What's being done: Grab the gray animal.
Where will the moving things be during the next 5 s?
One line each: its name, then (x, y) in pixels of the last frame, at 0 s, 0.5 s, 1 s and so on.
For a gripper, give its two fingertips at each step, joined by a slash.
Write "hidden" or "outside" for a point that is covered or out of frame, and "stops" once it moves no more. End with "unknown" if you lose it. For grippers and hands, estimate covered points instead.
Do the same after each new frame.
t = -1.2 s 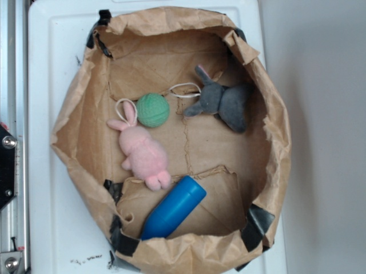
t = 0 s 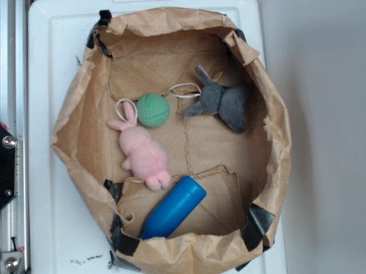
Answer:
pink plush bunny: (142, 149) (142, 149) (142, 149) (142, 149) (142, 149) (142, 149) (142, 149) (142, 149) (145, 147) (149, 145) (148, 144)
green ball: (153, 110) (153, 110) (153, 110) (153, 110) (153, 110) (153, 110) (153, 110) (153, 111) (159, 112) (164, 111) (163, 111)
black robot gripper: outside (53, 90)/(43, 136) (134, 86)/(116, 130) (201, 82)/(177, 125) (207, 81)/(185, 124) (206, 83)/(185, 125) (200, 81)/(184, 121) (221, 77)/(208, 117) (236, 81)/(225, 117) (233, 90)/(225, 121) (219, 108)/(208, 141)

